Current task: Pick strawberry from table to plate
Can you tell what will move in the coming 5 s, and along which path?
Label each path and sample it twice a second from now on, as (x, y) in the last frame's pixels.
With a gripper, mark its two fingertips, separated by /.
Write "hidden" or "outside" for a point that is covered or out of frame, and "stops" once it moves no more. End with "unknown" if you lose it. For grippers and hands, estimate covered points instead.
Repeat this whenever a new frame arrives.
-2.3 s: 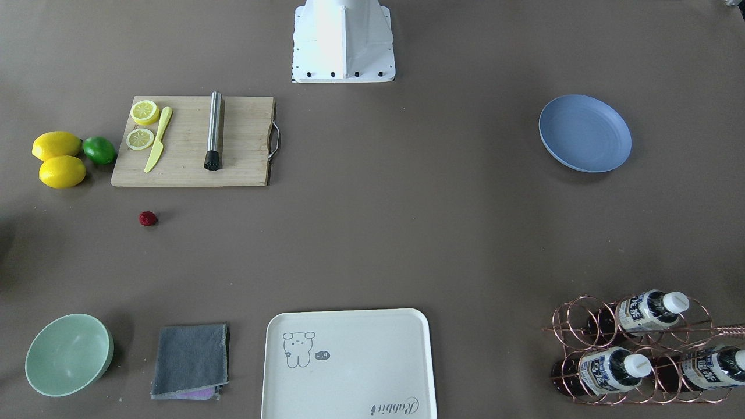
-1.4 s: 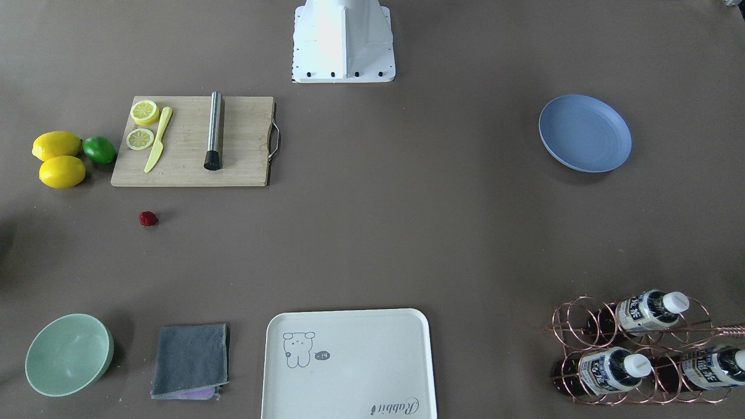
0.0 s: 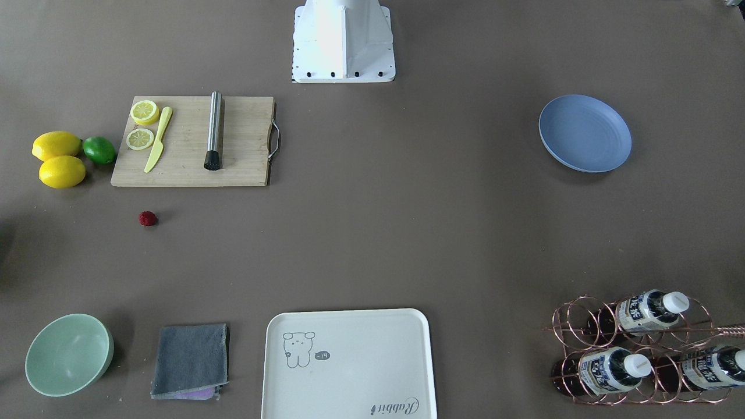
blue plate: (585, 133) (585, 133) (585, 133) (585, 133) (585, 133) (585, 133) (585, 133) (584, 145) (565, 155) (538, 163) (490, 171)
robot's left gripper: outside outside outside (736, 140)/(694, 136) (685, 149)/(652, 144) (656, 155)/(629, 152) (640, 154)/(618, 151) (628, 153)/(620, 152) (621, 152)/(619, 152) (585, 158)/(584, 158) (520, 170)/(519, 170)
robot's right gripper: outside outside outside outside outside outside outside outside outside (45, 194)/outside (119, 207)/(71, 217)

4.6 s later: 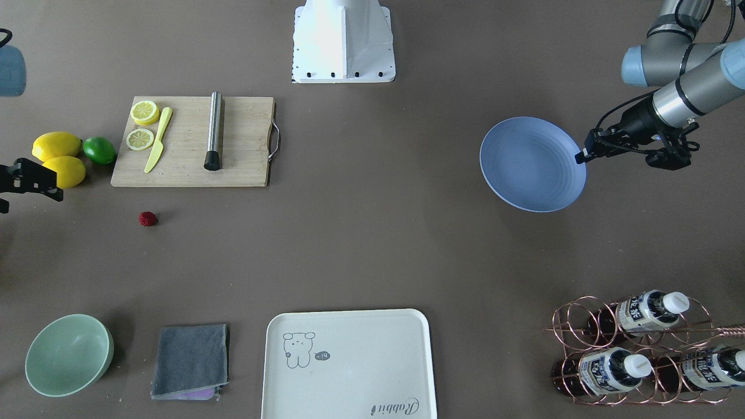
blue plate: (533, 164) (480, 172) (426, 180) (388, 186) (385, 185) stops
red strawberry: (148, 219) hidden hidden hidden hidden (148, 219) (154, 216) (188, 206) (266, 198) (344, 190) (381, 188)
robot's left gripper: (575, 162)/(574, 161) (504, 172)/(503, 172) (447, 179)/(446, 179) (436, 177)/(435, 177) (430, 176)/(429, 176) (428, 175)/(427, 175) (433, 174)/(417, 174) (457, 170)/(425, 169) (517, 180)/(484, 178) (558, 184)/(525, 181) (568, 182)/(535, 181)
robot's right gripper: (61, 197)/(12, 208) (132, 212)/(85, 222) (163, 233)/(125, 242) (163, 227)/(126, 235) (165, 220)/(130, 228) (167, 216)/(144, 222) (157, 217)/(143, 221) (199, 204)/(184, 207) (302, 190)/(287, 192) (375, 185)/(360, 186) (394, 191)/(378, 191)

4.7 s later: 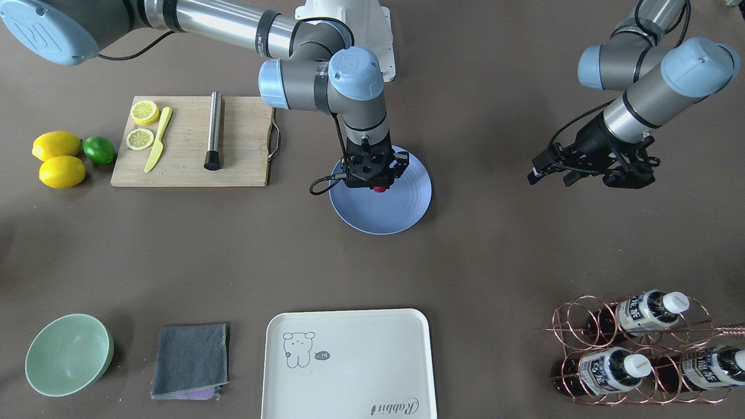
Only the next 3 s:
robot's left gripper: (563, 184)/(530, 182) (569, 182)/(536, 181) (590, 181)/(555, 180) (696, 168)/(653, 164) outside outside outside
robot's right gripper: (388, 188)/(374, 189) (399, 189)/(371, 191) (338, 191)/(295, 194) (137, 206)/(87, 217) outside outside outside

